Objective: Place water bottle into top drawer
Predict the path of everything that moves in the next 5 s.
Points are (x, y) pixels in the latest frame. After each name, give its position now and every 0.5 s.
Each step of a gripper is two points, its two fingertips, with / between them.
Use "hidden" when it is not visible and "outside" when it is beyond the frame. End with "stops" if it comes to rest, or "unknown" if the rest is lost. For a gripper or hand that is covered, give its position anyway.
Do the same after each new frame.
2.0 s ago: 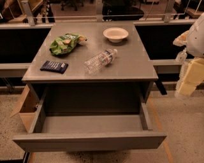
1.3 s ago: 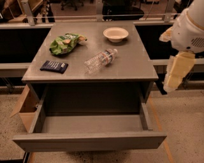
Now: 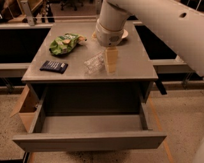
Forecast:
clear plastic water bottle: (100, 61) (100, 61) (100, 61) (101, 61) (102, 61) (98, 60) (91, 63) (89, 68) (84, 79) (86, 94) (88, 108)
robot gripper: (111, 74)/(94, 38) (110, 74)/(94, 41) (109, 74)/(94, 45) (107, 73)/(95, 49) (106, 70)/(99, 55) (102, 66)/(96, 52) (95, 70)/(89, 55) (93, 75)/(87, 59) (88, 88)/(83, 71) (89, 103)/(85, 86) (89, 117)/(86, 101)

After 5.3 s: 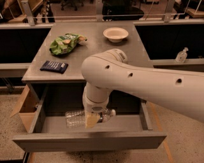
clear plastic water bottle: (89, 118) (90, 117) (91, 115) (95, 115) (97, 114) (99, 112) (99, 110) (99, 110) (97, 113) (94, 117) (94, 117)
robot gripper: (89, 127)/(88, 111) (90, 126)/(89, 111) (91, 124)/(90, 109) (94, 124)/(94, 109) (96, 122)/(96, 108) (97, 120)/(97, 106) (98, 119)/(98, 105) (98, 118)/(98, 104) (98, 121)/(98, 102) (99, 127)/(99, 97) (100, 128)/(100, 94)

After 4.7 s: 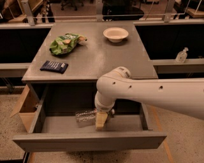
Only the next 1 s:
robot gripper: (99, 129)/(99, 95) (102, 128)/(103, 93) (108, 126)/(111, 89)

